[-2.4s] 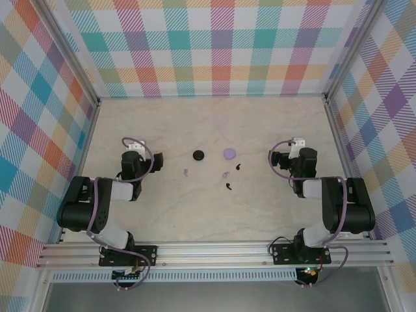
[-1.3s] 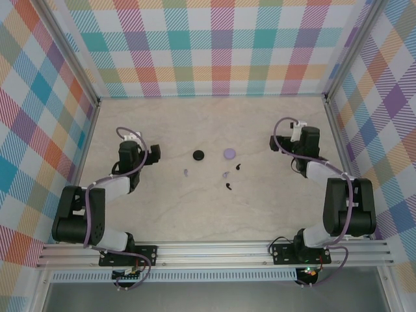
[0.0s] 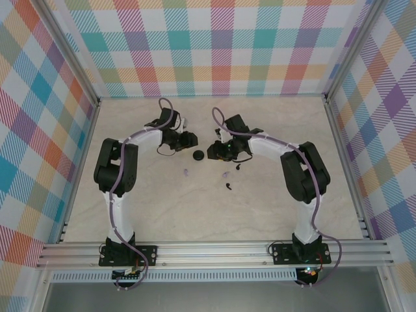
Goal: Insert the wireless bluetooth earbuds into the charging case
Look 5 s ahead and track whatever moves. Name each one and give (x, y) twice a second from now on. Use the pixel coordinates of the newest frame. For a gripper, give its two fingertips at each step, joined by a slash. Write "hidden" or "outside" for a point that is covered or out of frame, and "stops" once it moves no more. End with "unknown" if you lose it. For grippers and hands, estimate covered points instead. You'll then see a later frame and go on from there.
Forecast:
robot's left gripper: (190, 147)/(197, 144) (194, 149)/(200, 147) (194, 157)/(200, 154) (193, 157)/(200, 155) (194, 163)/(200, 161) (192, 162)/(201, 159) (192, 155)/(200, 152) (191, 158)/(197, 155) (192, 158)/(198, 156) (194, 160)/(199, 158) (195, 161)/(200, 158)
robot's right gripper: (208, 157)/(213, 158) (206, 157)/(210, 159) (206, 158)/(211, 159) (203, 161)/(207, 162) (202, 158)/(206, 159) (203, 156)/(208, 157) (203, 158)/(209, 160) (202, 157)/(206, 159) stops

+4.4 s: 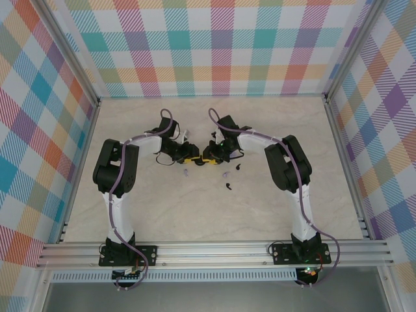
black round charging case: (200, 160) (200, 160) (200, 160) (200, 160) (199, 160) (199, 159) (199, 146) (205, 131) (214, 125) (217, 125) (219, 124)
robot's left gripper: (194, 159)/(199, 157) (195, 161)/(200, 158) (196, 160)/(200, 157) (196, 162)/(200, 158) (196, 161)/(201, 158) (199, 159)/(200, 158) (197, 145)/(199, 144) (204, 131)/(206, 131) (212, 125)/(213, 127) (217, 123)/(218, 125) (218, 124)/(219, 126)
robot's right gripper: (203, 160)/(206, 162) (203, 160)/(206, 162) (202, 160)/(206, 162) (202, 160)/(206, 162) (202, 160)/(205, 162) (203, 159)/(206, 161) (212, 149)/(217, 151) (229, 131)/(235, 131) (228, 128)/(229, 126) (223, 128)/(224, 126) (222, 127)/(223, 125)

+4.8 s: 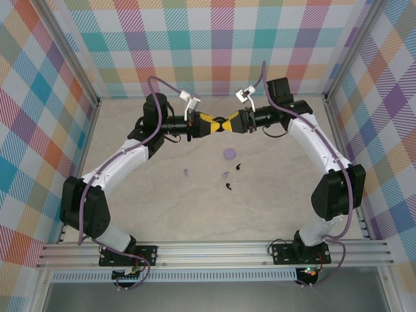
black round charging case: (219, 124) (219, 124) (218, 124) (218, 123) (218, 122) (218, 123) (217, 128) (216, 133) (216, 135) stops
robot's left gripper: (218, 124)/(219, 125) (219, 123)/(219, 125) (218, 122)/(220, 127) (218, 122)/(220, 127) (218, 123)/(219, 126) (218, 124)/(219, 126) (215, 131)/(216, 134) (217, 133)/(217, 137) (218, 137)/(218, 141) (217, 138)/(218, 141) (217, 141)/(217, 144)
robot's right gripper: (222, 127)/(223, 125) (222, 126)/(222, 124) (221, 126)/(222, 125) (221, 125)/(222, 124) (221, 124)/(222, 123) (222, 125)/(222, 123) (226, 125)/(231, 119) (223, 137)/(227, 127) (219, 139)/(222, 129) (219, 138)/(223, 128) (220, 132)/(226, 123)

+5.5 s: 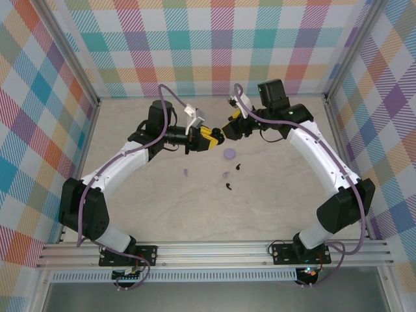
black round charging case: (217, 136) (209, 132) (205, 135) stops
robot's left gripper: (216, 138)/(217, 141) (208, 133)/(208, 136) (203, 136)/(204, 139) stops
robot's right gripper: (222, 130)/(230, 120) (239, 133)/(249, 131) (233, 160)/(241, 159) (237, 163)/(241, 163) (237, 156)/(238, 156) (238, 159)/(239, 159) (239, 162)/(240, 162) (240, 167)/(242, 166) (240, 171)/(242, 170) (237, 171)/(243, 170) (235, 170)/(242, 168)

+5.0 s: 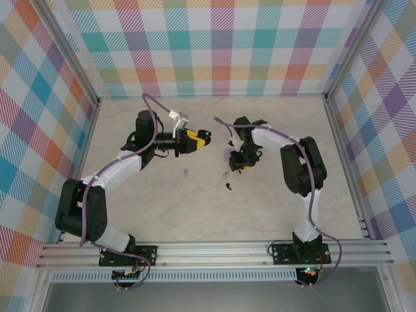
black earbud: (239, 171) (239, 171) (240, 171) (240, 171) (241, 169) (245, 167) (244, 162) (241, 154) hidden hidden hidden
robot's left gripper: (202, 139)/(203, 141) (202, 139)/(203, 142) (202, 139)/(203, 142) (202, 140)/(203, 142) (202, 140)/(203, 142) (202, 140)/(203, 142) (201, 138)/(203, 140) (202, 136)/(203, 138) (206, 139)/(208, 141) (210, 139)/(212, 141) (213, 137)/(215, 140)
robot's right gripper: (235, 170)/(242, 168) (234, 171)/(240, 169) (234, 171)/(240, 169) (236, 171)/(240, 169) (237, 169)/(241, 168) (242, 166)/(246, 166) (241, 162)/(244, 162) (238, 152)/(242, 152) (231, 135)/(235, 135) (224, 126)/(227, 125) (221, 124)/(224, 123)

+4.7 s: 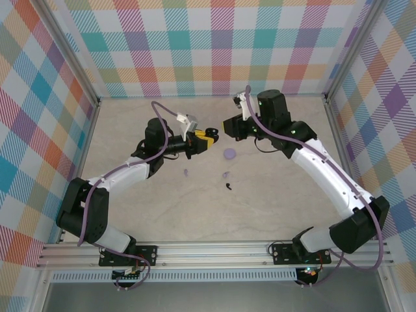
black round charging case: (211, 136) (212, 133) (213, 130) (214, 128) (214, 128) (215, 128) (215, 128) (216, 127) (217, 123) stops
robot's left gripper: (211, 138)/(213, 140) (213, 137)/(214, 140) (214, 133)/(216, 137) (215, 129)/(217, 132) (216, 128)/(218, 131) (217, 129)/(218, 132) (218, 129)/(219, 132) (218, 129)/(220, 132) (218, 128)/(219, 131) (219, 121)/(220, 125) (220, 122)/(222, 126)

